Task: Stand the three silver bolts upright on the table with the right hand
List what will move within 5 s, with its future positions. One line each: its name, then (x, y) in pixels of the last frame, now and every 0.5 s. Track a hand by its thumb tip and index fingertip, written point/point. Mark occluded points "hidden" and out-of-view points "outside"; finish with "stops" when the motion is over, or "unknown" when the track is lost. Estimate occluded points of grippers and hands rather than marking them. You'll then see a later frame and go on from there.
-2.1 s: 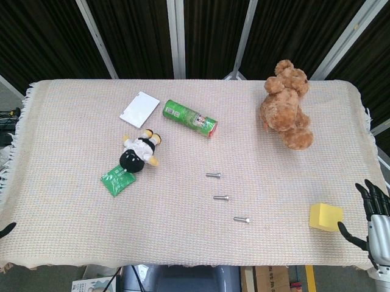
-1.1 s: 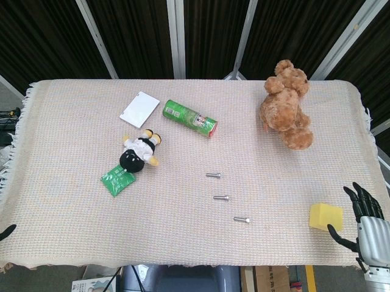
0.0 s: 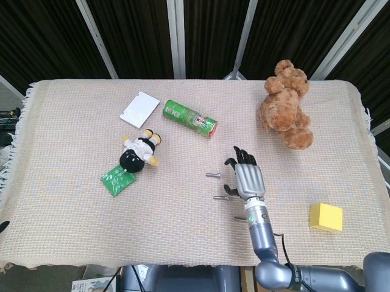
right robot hand: (225, 186)/(225, 163) (222, 178)/(224, 162) (213, 178)/(214, 165) (208, 179)/(210, 168) (207, 179)/(209, 172) (207, 178)/(209, 173) (207, 177)/(210, 174) (209, 177)/(211, 174) (206, 175)/(208, 171) (204, 172)/(206, 168) (204, 171)/(206, 168)
left robot hand: (9, 222)/(0, 181) (4, 222)/(0, 181) (3, 221)/(0, 180) outside outside outside outside outside outside outside (1, 220)/(0, 179)

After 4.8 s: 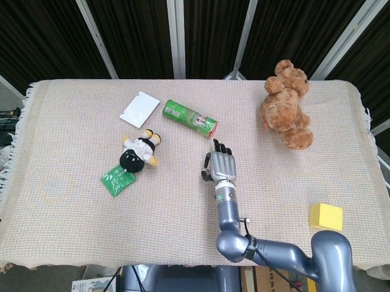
right robot hand: (204, 172)/(205, 168) (205, 171)/(207, 167) (207, 174)/(207, 165) (214, 184)/(213, 166) (217, 197)/(215, 178) (219, 204)/(217, 189) (216, 204)/(216, 193) (218, 203)/(218, 195) (218, 201)/(219, 195) (217, 200)/(218, 195) (214, 198)/(216, 193)

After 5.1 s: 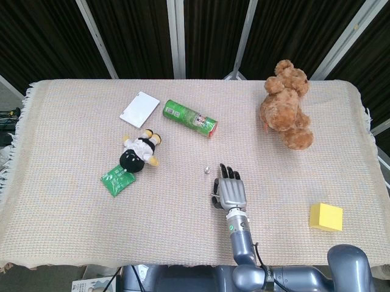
silver bolt: (218, 196) (216, 194) (215, 194) (213, 194) (212, 194) stops
right robot hand: (214, 198)/(215, 193) (212, 195)/(214, 190) (211, 196)/(213, 191) (211, 196)/(212, 191) (210, 196)/(211, 191) (210, 195)/(211, 190) (210, 195)/(211, 189) (211, 196)/(210, 185) (223, 207)/(222, 193) (232, 216)/(231, 204) (234, 221)/(234, 210)

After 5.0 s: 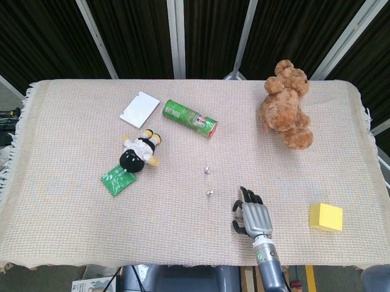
silver bolt: (242, 220) (242, 220) (242, 220) (242, 220) (241, 220) (238, 219) (234, 216) (230, 214) stops
right robot hand: (235, 221)/(234, 210) (235, 223)/(235, 213) (236, 223)/(236, 216) (237, 222)/(238, 216) (236, 221)/(237, 217) (233, 219)/(235, 215) (230, 217)/(231, 212) stops

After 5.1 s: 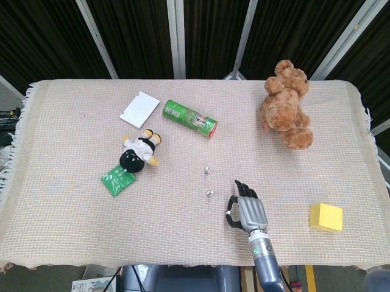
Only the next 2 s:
right robot hand: (228, 215)/(229, 210) (229, 215)/(229, 209) (233, 217)/(233, 204) (270, 211)/(274, 185) (309, 215)/(315, 182)
left robot hand: outside outside outside (0, 225)/(0, 181) (12, 226)/(6, 182)

